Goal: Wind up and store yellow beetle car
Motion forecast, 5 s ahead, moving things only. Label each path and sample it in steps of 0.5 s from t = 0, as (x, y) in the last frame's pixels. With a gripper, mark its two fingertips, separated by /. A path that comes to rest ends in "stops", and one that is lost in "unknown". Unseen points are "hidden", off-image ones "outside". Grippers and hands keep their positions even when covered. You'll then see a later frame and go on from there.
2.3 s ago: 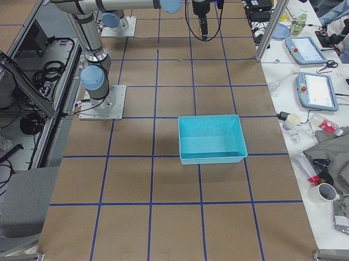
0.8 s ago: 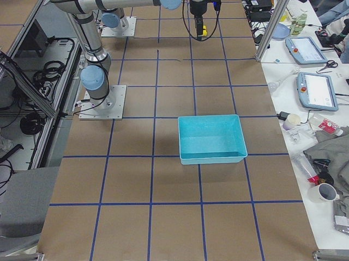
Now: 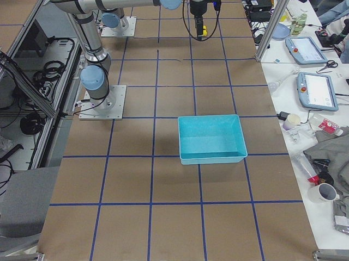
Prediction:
robot's left gripper: outside outside outside (191, 0)/(200, 5) (195, 14)/(206, 16) (199, 22)/(210, 23) (198, 27)/(209, 28) (199, 28)/(210, 29) (200, 29)/(210, 29) (203, 31)/(208, 30) (204, 32)/(210, 31)

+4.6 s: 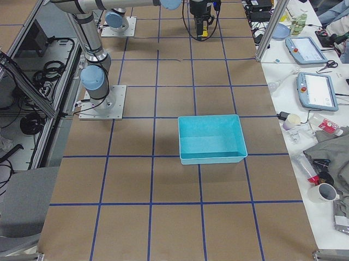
yellow beetle toy car: (204, 32) (205, 34) (206, 36) (206, 37) (206, 33) (206, 29) (205, 30) (204, 32) (203, 41) (199, 69) (196, 97)
robot's left gripper: (203, 31)/(208, 30) (205, 32)/(210, 32) (204, 37)/(210, 36) (204, 36)/(209, 36) (205, 33)/(210, 32) (204, 28)/(209, 28) (203, 24)/(208, 24) (202, 22)/(209, 22) (203, 18)/(214, 18) (203, 4)/(213, 7) outside

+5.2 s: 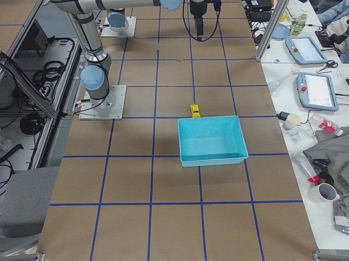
yellow beetle toy car: (195, 111) (195, 111) (195, 111) (195, 111) (195, 111) (195, 111) (195, 111) (195, 111) (195, 111) (199, 109) (206, 106)
robot's right gripper: (198, 30)/(200, 41) (194, 31)/(201, 42) (185, 41)/(198, 50) (184, 66)/(199, 72) (190, 84)/(206, 87) (187, 98)/(202, 99) (188, 105)/(202, 104) (188, 109)/(202, 108) (188, 111)/(199, 110) (190, 108)/(197, 108) (199, 100)/(207, 101)

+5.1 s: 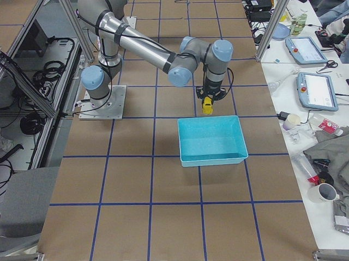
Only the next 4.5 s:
yellow beetle toy car: (207, 105) (212, 130) (212, 143) (210, 146) stops
robot's right gripper: (202, 103)/(210, 104) (208, 130)/(216, 130) (208, 141)/(216, 142) (204, 143)/(212, 144) (200, 134)/(217, 135) (196, 90)/(213, 93) (194, 51)/(209, 57) (195, 32)/(204, 41) (197, 30)/(203, 40) (197, 30)/(200, 41)

